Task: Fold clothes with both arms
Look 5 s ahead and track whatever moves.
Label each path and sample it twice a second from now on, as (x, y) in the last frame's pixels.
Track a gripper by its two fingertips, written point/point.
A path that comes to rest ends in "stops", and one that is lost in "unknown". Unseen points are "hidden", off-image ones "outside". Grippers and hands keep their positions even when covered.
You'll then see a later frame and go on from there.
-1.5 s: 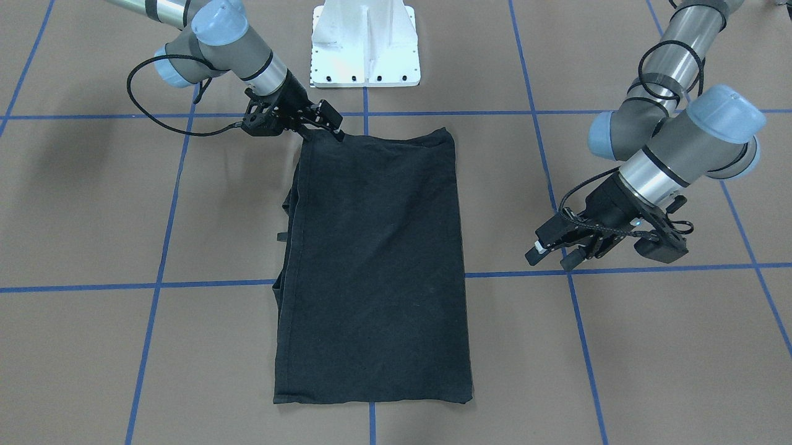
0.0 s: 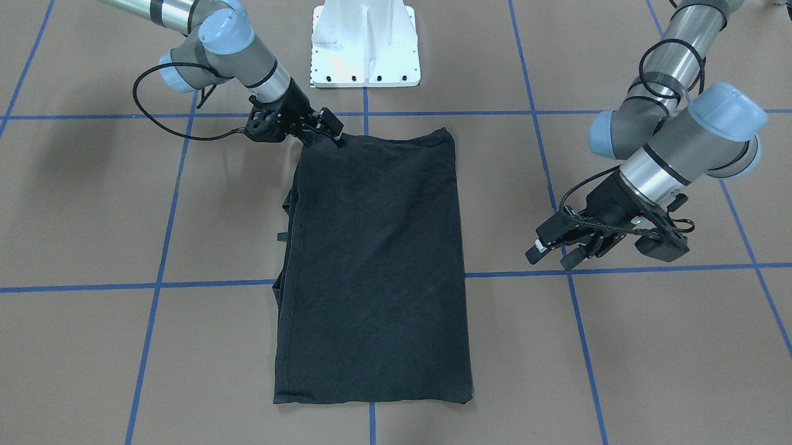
robot's left gripper: (562, 267)/(530, 260) (563, 267)/(531, 260) (563, 266)/(531, 260) (563, 266)/(531, 259) (563, 266)/(531, 259) (563, 266)/(531, 259) (563, 266)/(531, 259) (557, 262)/(525, 254) (545, 248)/(514, 239) stops
robot's right gripper: (341, 145)/(312, 144) (339, 146)/(313, 146) (339, 144)/(309, 143) (341, 143)/(312, 142) (344, 145)/(315, 143) (345, 146)/(330, 145) (339, 148)/(336, 148) (340, 146)/(339, 146) (340, 146)/(335, 145) (343, 148)/(321, 145) (346, 145)/(318, 141)

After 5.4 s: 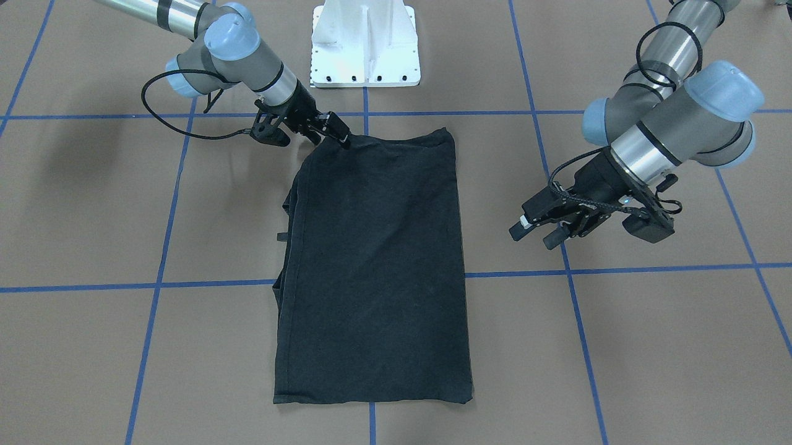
robot's left gripper: (544, 246)/(514, 237) (545, 246)/(514, 238) (544, 246)/(513, 237) (503, 203)/(475, 195) (480, 158)/(453, 152) (463, 154)/(436, 149) (455, 145)/(428, 140) (451, 143)/(427, 139) (442, 142)/(427, 140) (431, 132)/(430, 131) (420, 113)/(419, 113)
robot's right gripper: (347, 147)/(320, 143) (345, 148)/(329, 145) (338, 147)/(336, 147) (338, 145)/(336, 145) (337, 144)/(336, 144) (333, 145)/(331, 145) (331, 147)/(330, 147) (330, 147)/(329, 147) (329, 147)/(328, 147) (326, 145)/(325, 145) (304, 127)/(303, 127)

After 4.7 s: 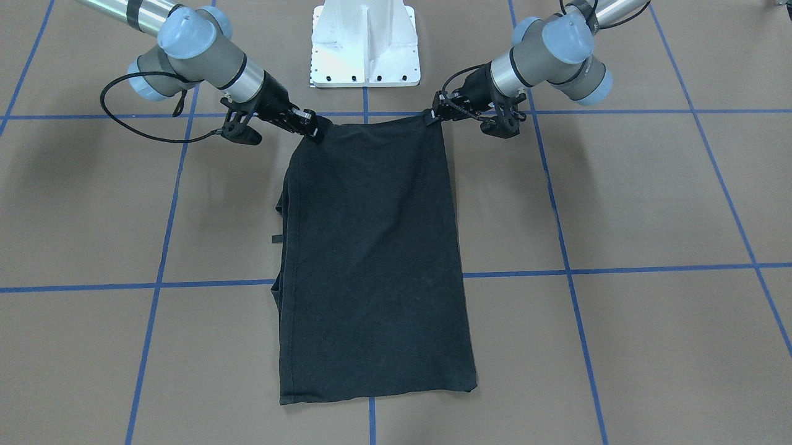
black folded shirt: (372, 262) (368, 252) (364, 242) (360, 232) (361, 263) (362, 274) (363, 282) (363, 287) (362, 293) (362, 297) (361, 300)
robot's left gripper: (426, 122)/(425, 122) (416, 106)/(415, 106) (411, 96)/(410, 96) (413, 109)/(413, 108) (419, 188)/(418, 188) (438, 246)/(437, 246) (443, 271)/(442, 271) (447, 281)/(446, 281) (451, 286)/(450, 287) (452, 292)/(451, 292) (445, 298)/(445, 299)
robot's right gripper: (318, 139)/(316, 139) (304, 117)/(303, 117) (310, 110)/(309, 110) (306, 139)/(304, 139) (306, 193)/(304, 193) (312, 247)/(311, 246) (301, 283)/(299, 283) (308, 300)/(307, 299) (312, 313)/(310, 312) (303, 327)/(301, 326) (308, 330)/(306, 329)

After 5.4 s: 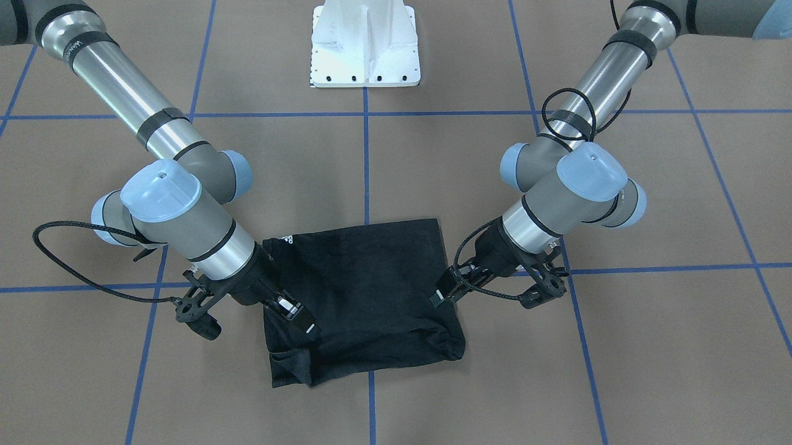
robot's left gripper: (450, 300)/(435, 304) (504, 311)/(472, 319) (593, 301)/(563, 303) (719, 285)/(682, 274) outside/(761, 254) outside outside outside outside outside outside
robot's right gripper: (314, 334)/(304, 327) (335, 334)/(305, 315) (316, 332)/(276, 315) (150, 339)/(104, 330) (35, 305)/outside outside outside outside outside outside outside

